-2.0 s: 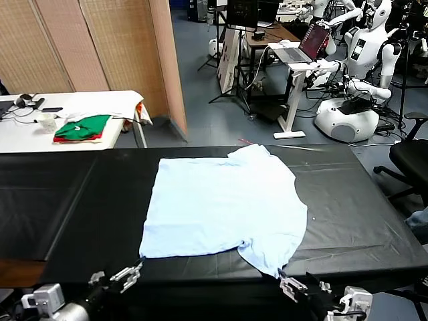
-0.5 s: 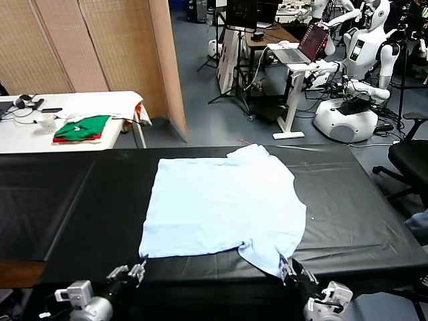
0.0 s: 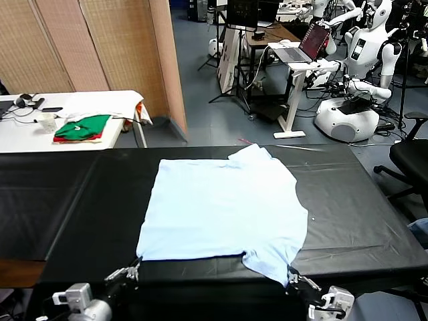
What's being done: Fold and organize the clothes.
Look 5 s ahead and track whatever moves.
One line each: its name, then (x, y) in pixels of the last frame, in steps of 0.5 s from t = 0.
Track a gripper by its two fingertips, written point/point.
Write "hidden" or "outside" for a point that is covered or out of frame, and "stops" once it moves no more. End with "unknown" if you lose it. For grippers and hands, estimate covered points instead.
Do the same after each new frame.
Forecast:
light blue T-shirt: (227, 210) (225, 218) (226, 208) (227, 199) (227, 199) (227, 198) (227, 198) (224, 201) (215, 215) (213, 218) (212, 219)
robot's left gripper: (141, 256)/(143, 256) (135, 248)/(138, 247) (140, 220)/(142, 220) (154, 205)/(156, 205) (153, 203)/(163, 202) (138, 220)/(163, 220) (145, 226)/(159, 226) (144, 229)/(147, 229) (128, 240)/(131, 241) (107, 260)/(137, 261) (121, 212)/(149, 212)
robot's right gripper: (293, 266)/(291, 265) (297, 242)/(294, 242) (290, 217)/(288, 216) (288, 200)/(285, 200) (291, 205)/(270, 209) (310, 225)/(284, 228) (301, 229)/(293, 230) (297, 236)/(294, 236) (295, 252)/(292, 253) (306, 250)/(278, 256) (300, 194)/(274, 198)

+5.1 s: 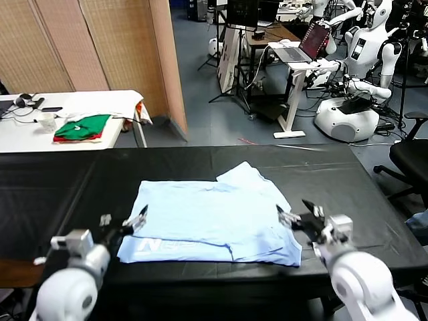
light blue T-shirt: (212, 219) (212, 219) (212, 219) (212, 219) (212, 219) (212, 218) (211, 221) (211, 229) (210, 233) stops
robot's left gripper: (125, 201)/(152, 201) (133, 180)/(156, 180) (133, 179)/(155, 179) (141, 184)/(153, 184) (149, 180)/(152, 180) (145, 177)/(147, 177) (134, 184)/(136, 184) (133, 201)/(136, 202) (131, 223)/(133, 223) (117, 223)/(140, 225) (121, 209)/(146, 209)
robot's right gripper: (296, 185)/(270, 189) (280, 169)/(258, 173) (271, 166)/(250, 170) (260, 170)/(251, 171) (255, 165)/(253, 166) (264, 164)/(262, 165) (277, 176)/(275, 177) (279, 209)/(277, 210) (278, 219)/(276, 220) (290, 211)/(265, 219) (297, 191)/(272, 193)

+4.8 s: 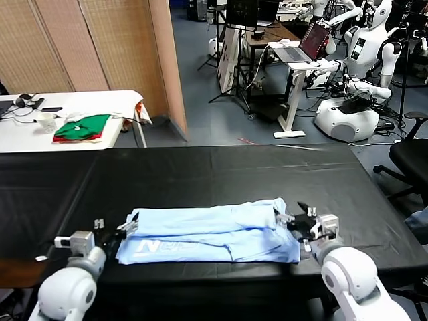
light blue T-shirt: (209, 233) (209, 233) (208, 233) (206, 230) (206, 229) (206, 229) (203, 229) (184, 228) (161, 227) (183, 226) (194, 227)
robot's left gripper: (114, 210)/(142, 212) (123, 212)/(147, 211) (136, 213)/(140, 213) (134, 205)/(137, 205) (114, 209)/(139, 208) (119, 225)/(140, 223) (134, 226)/(138, 225) (111, 218)/(114, 218) (89, 214)/(93, 215) (168, 209)/(171, 208) (210, 211)/(213, 210)
robot's right gripper: (298, 197)/(272, 201) (295, 196)/(271, 197) (280, 201)/(274, 200) (280, 200)/(269, 199) (300, 197)/(275, 196) (303, 196)/(276, 196) (302, 195)/(276, 195) (303, 194)/(277, 194) (303, 196)/(277, 196) (318, 210)/(291, 208) (319, 214)/(292, 212)

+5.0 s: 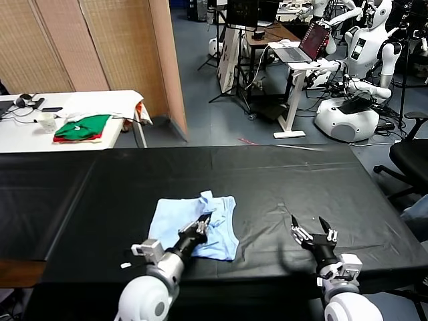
light blue T-shirt: (194, 227) (194, 227) (195, 227) (195, 227) (195, 227) (195, 227) (195, 227) (194, 227) (153, 223) (80, 209) (101, 216)
robot's left gripper: (210, 211)/(213, 210) (217, 212)/(221, 212) (218, 215)/(240, 212) (167, 202)/(192, 203) (146, 210)/(171, 209) (153, 217)/(176, 214) (152, 221)/(173, 216) (163, 220)/(168, 219) (137, 211)/(140, 211) (57, 189)/(62, 190) (104, 197)/(108, 197)
robot's right gripper: (319, 214)/(292, 212) (314, 215)/(286, 214) (293, 214)/(266, 217) (260, 203)/(235, 211) (259, 206)/(235, 213) (273, 201)/(246, 205) (273, 201)/(245, 205) (273, 200)/(245, 204) (277, 202)/(249, 206) (271, 204)/(244, 208) (274, 210)/(247, 213)

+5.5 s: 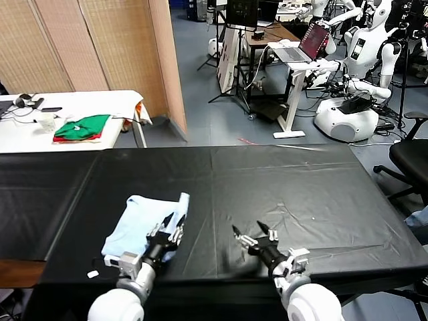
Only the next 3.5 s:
light blue T-shirt: (145, 229) (156, 231) (160, 231) (174, 228) (193, 223) (204, 220) stops
robot's left gripper: (175, 213)/(183, 214) (149, 202)/(176, 209) (113, 198)/(143, 204) (99, 201)/(130, 206) (101, 204)/(131, 207) (110, 204)/(139, 208) (102, 227)/(132, 228) (96, 252)/(127, 253)
robot's right gripper: (262, 217)/(237, 220) (225, 222)/(201, 226) (202, 234)/(183, 236) (210, 219)/(208, 219) (244, 205)/(239, 206) (275, 202)/(250, 205) (300, 208)/(270, 213) (321, 247)/(286, 248)

